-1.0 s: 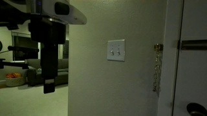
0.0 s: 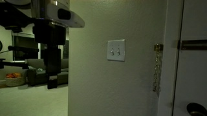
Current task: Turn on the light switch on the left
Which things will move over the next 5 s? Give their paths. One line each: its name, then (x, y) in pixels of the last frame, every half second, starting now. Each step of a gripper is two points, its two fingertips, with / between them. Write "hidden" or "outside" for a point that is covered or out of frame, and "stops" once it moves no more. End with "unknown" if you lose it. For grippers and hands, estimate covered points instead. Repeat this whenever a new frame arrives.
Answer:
gripper: (53, 88)/(50, 78) (62, 79)/(55, 74) (64, 78)/(56, 73) (72, 76)/(63, 72) (91, 71)/(80, 68) (106, 64)/(94, 63) (108, 62)/(96, 62) (109, 62)/(97, 61) (114, 59)/(102, 59) (115, 56)/(104, 56) (115, 54)/(107, 54)

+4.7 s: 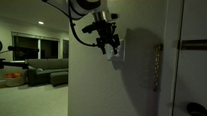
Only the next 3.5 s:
gripper: (116, 54)/(105, 54) (114, 54)/(107, 54) (112, 54)/(108, 54) (112, 54)/(111, 54) (112, 52)/(111, 52) (112, 50)/(111, 50) (109, 52)/(105, 52) (105, 57)/(96, 56)

